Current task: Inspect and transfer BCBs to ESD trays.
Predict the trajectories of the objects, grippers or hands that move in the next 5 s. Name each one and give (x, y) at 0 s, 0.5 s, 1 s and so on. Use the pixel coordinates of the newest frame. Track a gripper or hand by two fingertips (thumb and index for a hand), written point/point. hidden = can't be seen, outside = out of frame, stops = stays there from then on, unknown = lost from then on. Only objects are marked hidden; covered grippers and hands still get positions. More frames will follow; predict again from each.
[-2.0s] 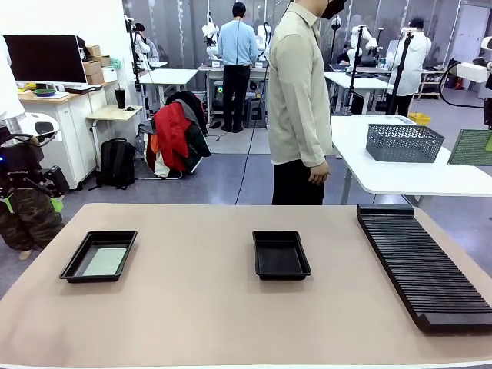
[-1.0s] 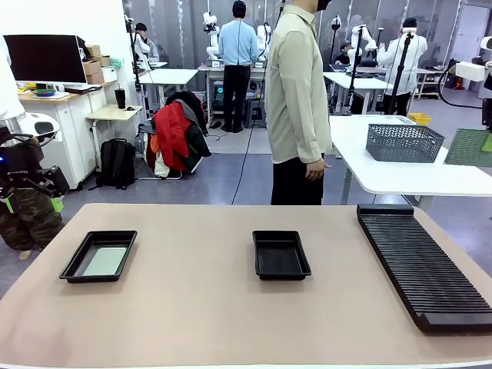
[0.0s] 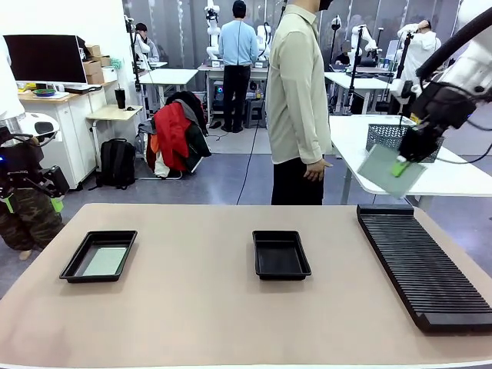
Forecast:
green circuit board: (391, 171) (357, 191) (322, 211) (288, 231) (280, 235) (276, 243) (274, 247) (274, 249) (274, 250) (276, 254) (276, 258)
hand on the right: (331, 165)/(321, 180) (330, 169)/(320, 182) (328, 173)/(319, 183) (326, 177)/(318, 185) (329, 181)/(322, 189) (332, 182)/(324, 189) (331, 184)/(323, 192) stops
robot's right gripper: (395, 175)/(394, 175) (340, 198)/(339, 197) (301, 217)/(301, 217) (287, 234)/(286, 234) (277, 238)/(277, 238) (274, 246)/(273, 245) (271, 249)/(271, 248) (271, 252)/(270, 251) (272, 253)/(271, 252) (282, 257)/(269, 248) (307, 249)/(279, 237)

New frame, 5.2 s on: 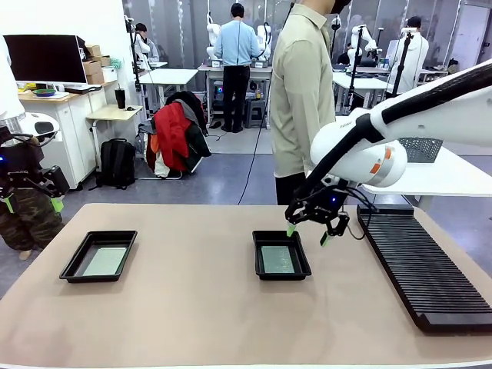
robot's left gripper: (57, 210)/(18, 210) (57, 210)/(18, 210) (57, 210)/(18, 210) (57, 210)/(18, 210) (57, 210)/(18, 210) (57, 210)/(18, 210) (60, 209)/(21, 209) (86, 201)/(44, 203) (133, 186)/(89, 189) (183, 187)/(142, 187) (223, 196)/(185, 196)
robot's right gripper: (318, 245)/(289, 235) (334, 235)/(300, 228) (335, 234)/(301, 227) (335, 234)/(301, 227) (335, 234)/(301, 227) (335, 234)/(301, 227) (334, 233)/(301, 225) (345, 233)/(315, 218) (351, 235)/(328, 217) (357, 238)/(337, 220) (360, 242)/(341, 225)

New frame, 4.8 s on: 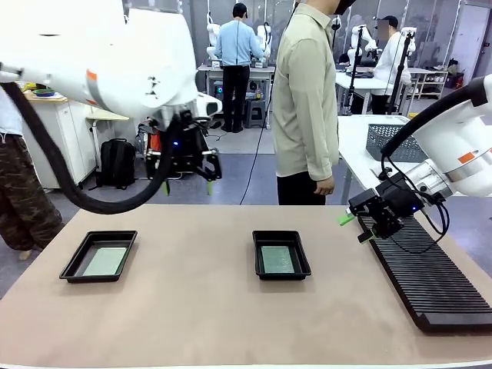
hand on the right: (334, 187)/(328, 194) (336, 182)/(330, 189) (332, 179)/(328, 188) (327, 177)/(326, 189) (326, 174)/(323, 185) (325, 172)/(320, 181) stops
robot's left gripper: (208, 192)/(169, 192) (239, 206)/(202, 205) (257, 225)/(222, 224) (267, 235)/(233, 234) (274, 241)/(242, 241) (277, 250)/(246, 250) (277, 253)/(246, 253) (275, 255)/(249, 255) (268, 255)/(252, 255) (262, 254)/(257, 254) (260, 254)/(259, 254)

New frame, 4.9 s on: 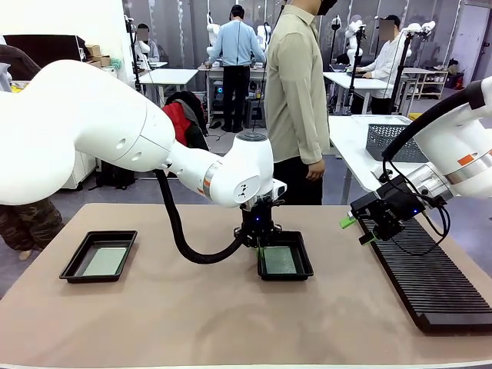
green circuit board: (279, 260) (277, 258) (274, 255) (267, 251) (251, 251) (225, 252) (197, 253) (176, 253) (170, 256) (169, 260) (168, 261)
black plastic tray: (283, 255) (281, 254) (278, 250) (268, 246) (251, 246) (223, 247) (194, 248) (172, 249) (166, 251) (165, 255) (165, 257)
robot's left gripper: (260, 254)/(259, 254) (260, 253)/(259, 253) (256, 247)/(255, 247) (248, 242)/(247, 243) (231, 242)/(230, 242) (203, 246)/(203, 246) (169, 247)/(169, 247) (153, 246)/(152, 247) (147, 248)/(147, 249) (146, 253)/(145, 253) (146, 254)/(145, 254)

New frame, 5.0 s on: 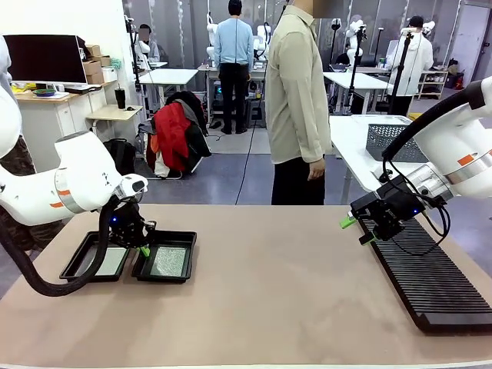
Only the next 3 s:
robot's left gripper: (146, 254)/(145, 254) (152, 251)/(139, 253) (152, 240)/(124, 244) (134, 233)/(97, 234) (124, 221)/(85, 222) stops

